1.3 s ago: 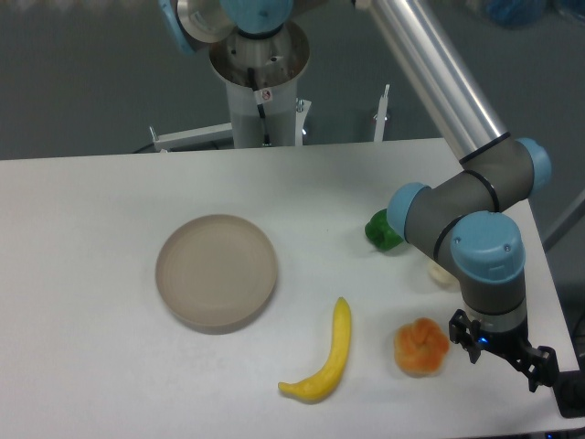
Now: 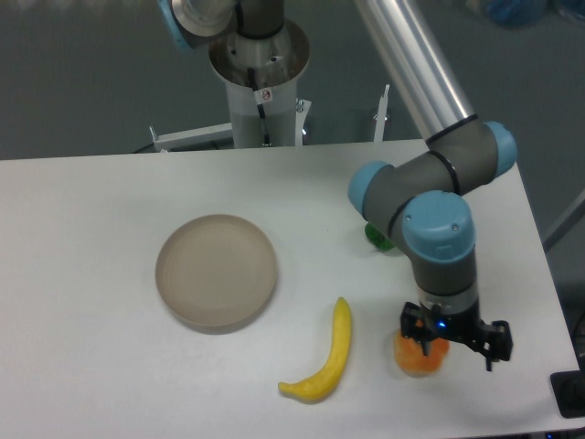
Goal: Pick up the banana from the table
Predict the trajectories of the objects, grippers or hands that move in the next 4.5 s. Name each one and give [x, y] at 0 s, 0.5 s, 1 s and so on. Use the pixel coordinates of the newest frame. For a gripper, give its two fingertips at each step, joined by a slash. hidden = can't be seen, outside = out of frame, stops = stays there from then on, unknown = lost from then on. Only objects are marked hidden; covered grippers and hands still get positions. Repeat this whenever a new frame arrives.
yellow banana: [327, 363] [327, 363] [327, 363] [327, 363] [324, 364] [323, 361] [373, 341] [415, 323] [436, 316] [443, 315]
gripper: [501, 371]/[442, 355] [409, 345]/[358, 329] [363, 355]/[316, 337] [359, 368]/[312, 351] [340, 367]/[318, 358] [339, 367]/[325, 361] [392, 346]/[375, 340] [441, 327]/[424, 320] [459, 323]/[441, 317] unknown

